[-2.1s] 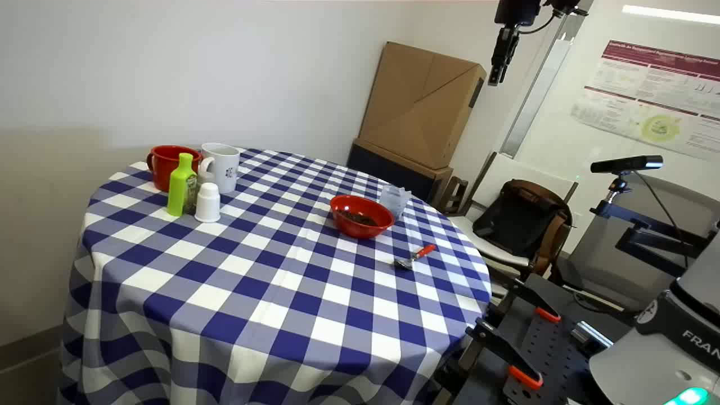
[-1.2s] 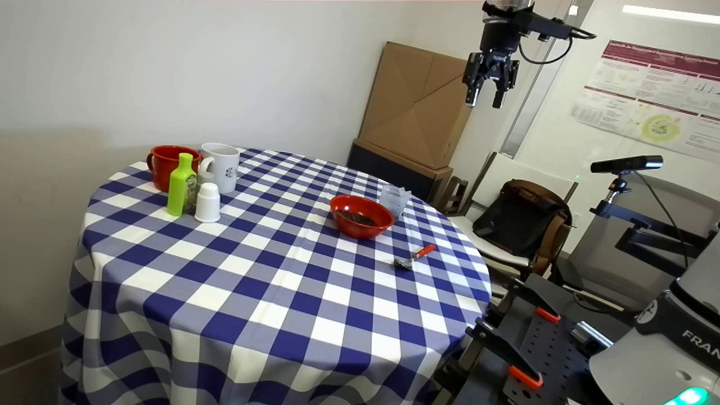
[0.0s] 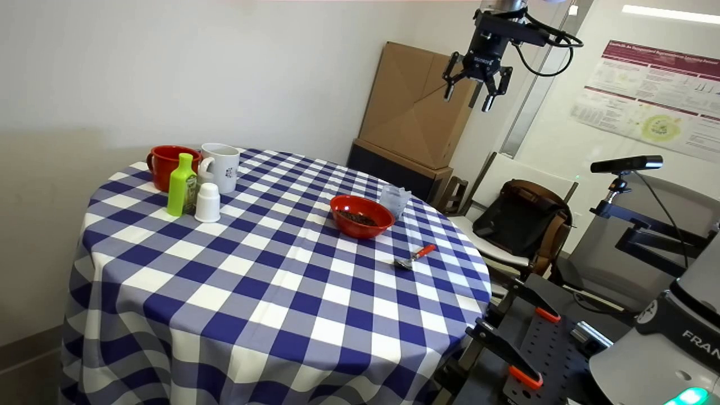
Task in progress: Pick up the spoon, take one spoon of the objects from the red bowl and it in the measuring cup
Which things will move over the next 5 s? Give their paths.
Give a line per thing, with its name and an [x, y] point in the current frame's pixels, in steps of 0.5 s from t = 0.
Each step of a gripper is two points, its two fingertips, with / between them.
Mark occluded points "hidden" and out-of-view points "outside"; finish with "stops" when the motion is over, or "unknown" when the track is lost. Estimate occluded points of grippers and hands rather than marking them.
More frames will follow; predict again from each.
gripper: [482, 111]/[448, 103] [477, 121]/[444, 116] [483, 147]/[448, 142] [469, 169]/[436, 164] [454, 185]/[422, 179] [439, 193]/[408, 184] [437, 215]/[406, 205] [438, 232]/[407, 223] [442, 246]/[410, 238] [438, 247]/[417, 242] [431, 248]/[423, 245]

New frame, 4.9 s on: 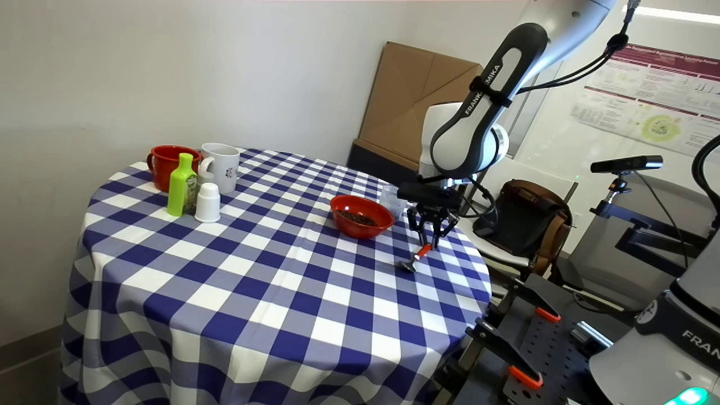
red-handled metal spoon: [416, 258] [416, 257] [405, 227] [394, 203] [391, 190] [396, 197] [406, 209] [404, 207] [392, 192] [380, 176] [372, 176]
red bowl: [361, 217] [361, 217] [360, 216] [350, 208] [346, 205] [351, 208] [357, 213] stops
gripper: [431, 248]/[423, 245] [431, 247]/[423, 244] [422, 215]/[414, 213] [411, 184]/[404, 181] [407, 171]/[399, 168] [412, 175]/[404, 173] [421, 193]/[414, 191] [417, 181]/[410, 179] [408, 145]/[401, 142] [397, 136]/[390, 133] [390, 139]/[383, 136]

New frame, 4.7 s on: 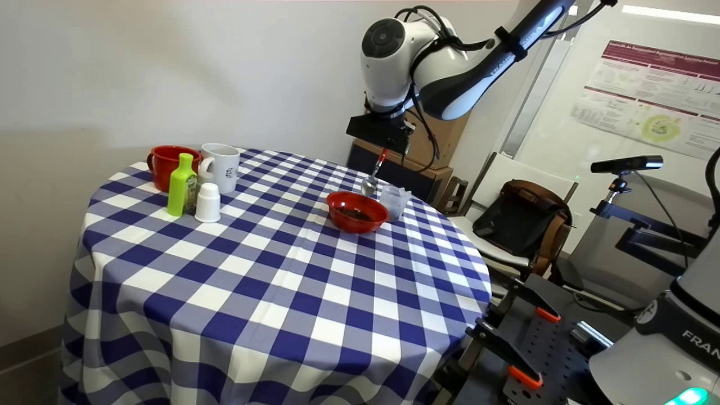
red-handled metal spoon: [376, 171] [370, 178] [364, 185] [359, 192] [359, 199] [369, 201] [373, 201] [374, 200] [374, 199] [376, 198] [378, 191]
gripper: [394, 136]/[386, 134] [390, 142]/[383, 140] [387, 151]/[380, 148] [380, 154]/[373, 151] [379, 164]/[371, 161] [387, 171]/[380, 169] [398, 172]/[392, 169] [400, 172]/[394, 170] [398, 174]/[392, 172] [398, 178]/[391, 176] [405, 173]/[399, 171]

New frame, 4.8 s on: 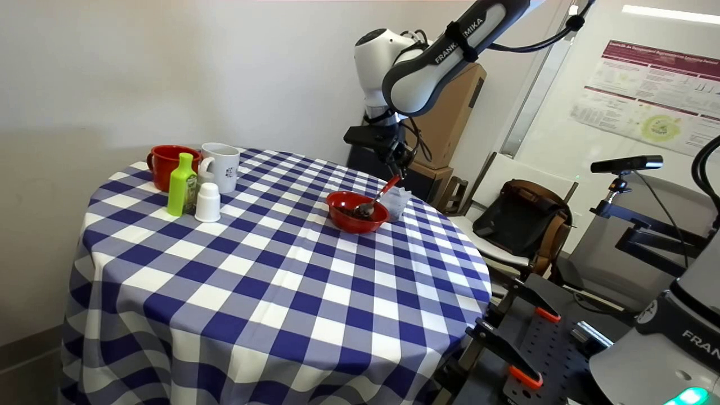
red-handled metal spoon: [377, 197] [380, 181] [385, 167] [397, 164] [408, 165] [410, 165] [414, 165] [422, 163] [418, 163] stops
gripper: [402, 176]/[395, 174] [407, 167]/[401, 165] [413, 154]/[408, 152] [426, 152]/[421, 150] [436, 153]/[432, 151] [435, 153]/[430, 151] [439, 148]/[434, 145] [446, 142]/[440, 139] [441, 138]/[435, 135] [436, 134]/[430, 131] [434, 132]/[427, 129]

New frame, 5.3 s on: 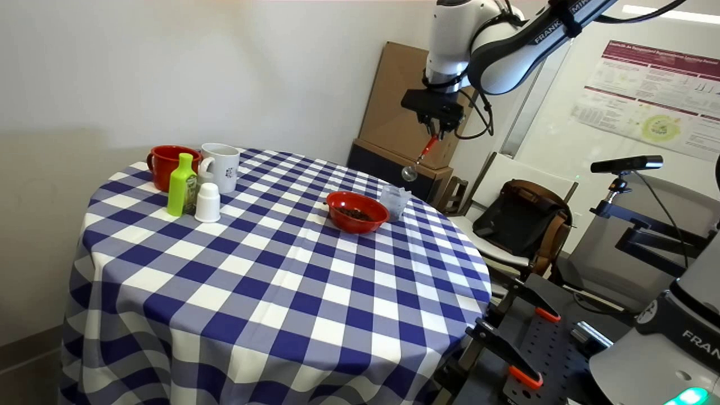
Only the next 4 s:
red-handled metal spoon: [420, 159] [440, 184] [444, 209] [427, 234] [416, 252] [412, 258] stops
gripper: [438, 137]/[431, 134] [465, 167]/[457, 165] [464, 187]/[456, 184] [447, 220]/[439, 218] [440, 242]/[432, 240] [437, 253]/[424, 250] [450, 228]/[420, 222] [480, 193]/[445, 193] [490, 162]/[453, 158]

